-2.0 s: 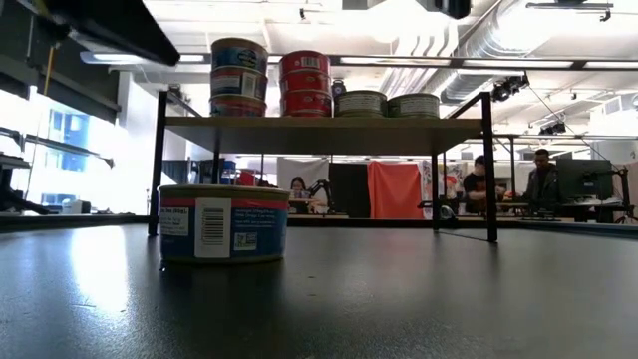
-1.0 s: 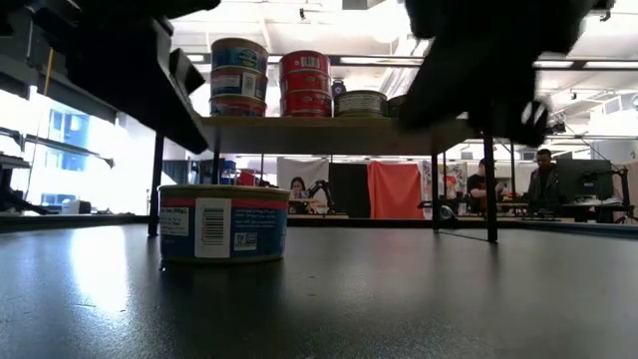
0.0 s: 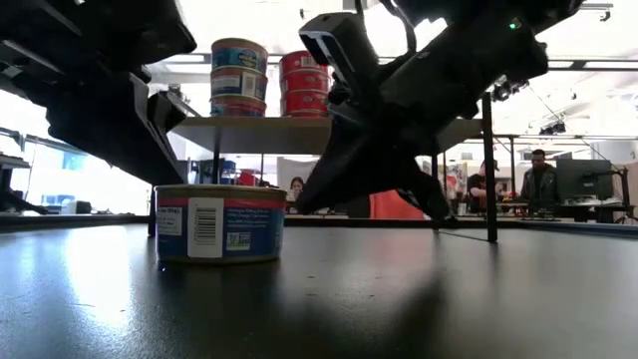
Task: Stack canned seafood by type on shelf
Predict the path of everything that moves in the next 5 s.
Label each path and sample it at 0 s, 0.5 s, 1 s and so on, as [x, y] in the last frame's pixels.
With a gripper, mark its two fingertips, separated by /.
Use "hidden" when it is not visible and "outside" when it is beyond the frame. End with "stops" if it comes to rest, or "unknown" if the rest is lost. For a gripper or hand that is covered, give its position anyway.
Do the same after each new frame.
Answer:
blue tuna can: [220, 223] [216, 217] [191, 194] [203, 194] [218, 195] [243, 197] [262, 171] [252, 69] [240, 4] [241, 13] [243, 23]
left gripper: [178, 196]/[187, 192] [176, 194]/[186, 190] [159, 229]/[169, 219] [137, 137]/[145, 130] [120, 64]/[126, 58] outside outside outside outside outside outside
right gripper: [302, 211]/[296, 204] [284, 193]/[279, 185] [224, 91]/[223, 87] [209, 41]/[209, 39] [203, 30]/[203, 24] [230, 153]/[229, 132] [239, 176]/[246, 161] outside outside outside [227, 39]/[240, 10]

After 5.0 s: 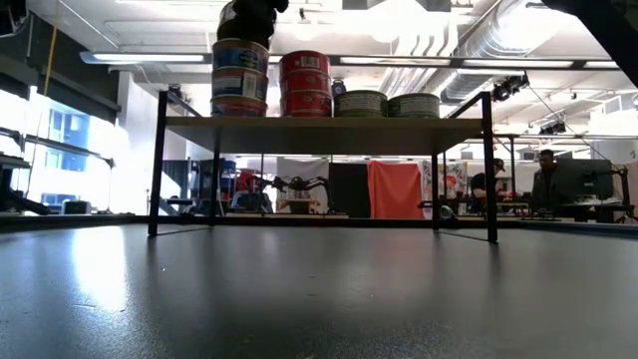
left gripper: outside outside outside outside outside outside outside outside outside [146, 27]/[146, 22] [153, 44]/[152, 39]

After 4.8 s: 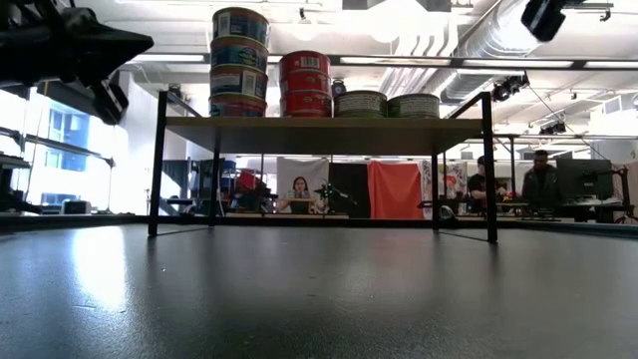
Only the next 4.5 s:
left gripper: [153, 44]/[152, 39] [153, 44]/[152, 39] [153, 44]/[152, 39] [152, 43]/[151, 38] [145, 68]/[145, 63] stops
right gripper: outside [520, 3]/[521, 0] [515, 105]/[515, 100] [514, 99]/[514, 95] [522, 66]/[522, 61] [520, 81]/[520, 76] stops

